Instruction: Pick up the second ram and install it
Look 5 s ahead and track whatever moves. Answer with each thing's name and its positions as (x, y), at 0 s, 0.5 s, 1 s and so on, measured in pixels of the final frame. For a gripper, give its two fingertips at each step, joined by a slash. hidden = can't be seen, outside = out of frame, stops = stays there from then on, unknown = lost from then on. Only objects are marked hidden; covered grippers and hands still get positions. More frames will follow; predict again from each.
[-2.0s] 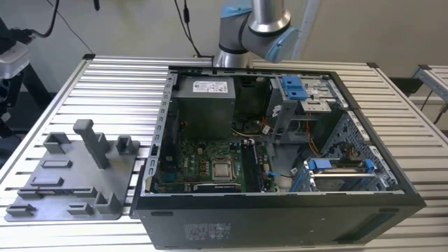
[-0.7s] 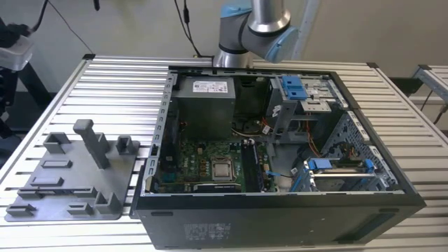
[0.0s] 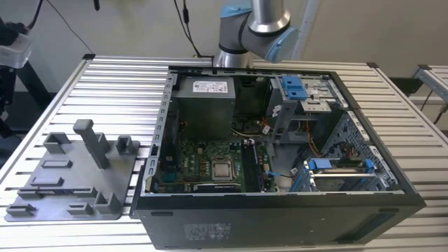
gripper: (3, 134)/(2, 135) (3, 133)/(2, 133) (4, 132)/(3, 132) (4, 131)/(3, 132) (4, 131)/(3, 132) (4, 132)/(3, 132) (3, 132)/(3, 132) (3, 132)/(3, 132) (5, 130)/(1, 134) (9, 123)/outside (11, 120)/outside

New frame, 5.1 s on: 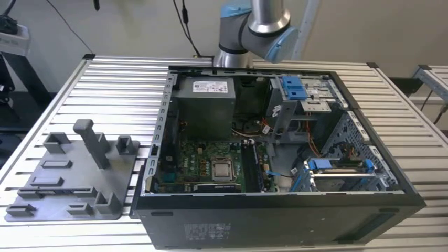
gripper: (11, 120)/outside (11, 121)/outside (14, 124)/outside (16, 127)/outside (18, 130)/(2, 151) (21, 132)/(5, 154) (22, 134)/(7, 156) (23, 136)/(9, 158) (24, 137)/(10, 159) (26, 140)/(13, 161) (28, 142)/(15, 164)

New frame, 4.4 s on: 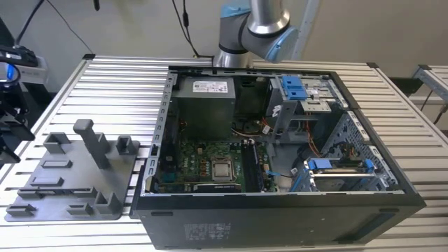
gripper: (26, 139)/(12, 161) (27, 142)/(14, 163) (29, 145)/(16, 166) (31, 147)/(19, 168) (32, 150)/(20, 171) (34, 151)/(22, 173) (35, 153)/(24, 174) (36, 155)/(26, 176) (38, 157)/(27, 178) (40, 159)/(30, 180) (42, 162)/(32, 183)

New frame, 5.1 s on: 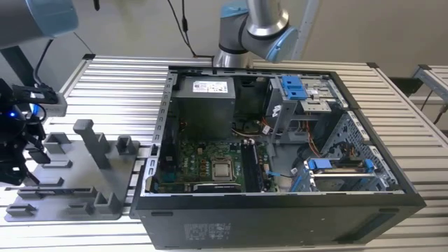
gripper: (42, 163)/(32, 184) (44, 166)/(34, 186) (47, 168)/(37, 189) (49, 171)/(39, 191) (51, 173)/(42, 194) (52, 175)/(44, 195) (54, 177)/(45, 197) (54, 179)/(46, 200) stops

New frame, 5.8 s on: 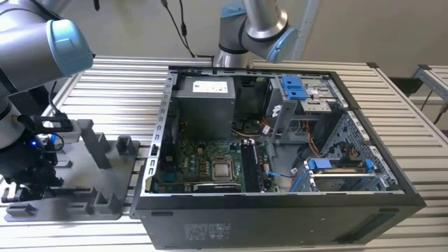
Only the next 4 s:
gripper: (54, 186)/(50, 196) (53, 189)/(51, 194) (52, 190)/(51, 193) (52, 190)/(52, 192) (52, 190)/(51, 192) (51, 189)/(51, 191) (50, 188)/(49, 190) (48, 186)/(47, 188) (47, 184)/(46, 186)

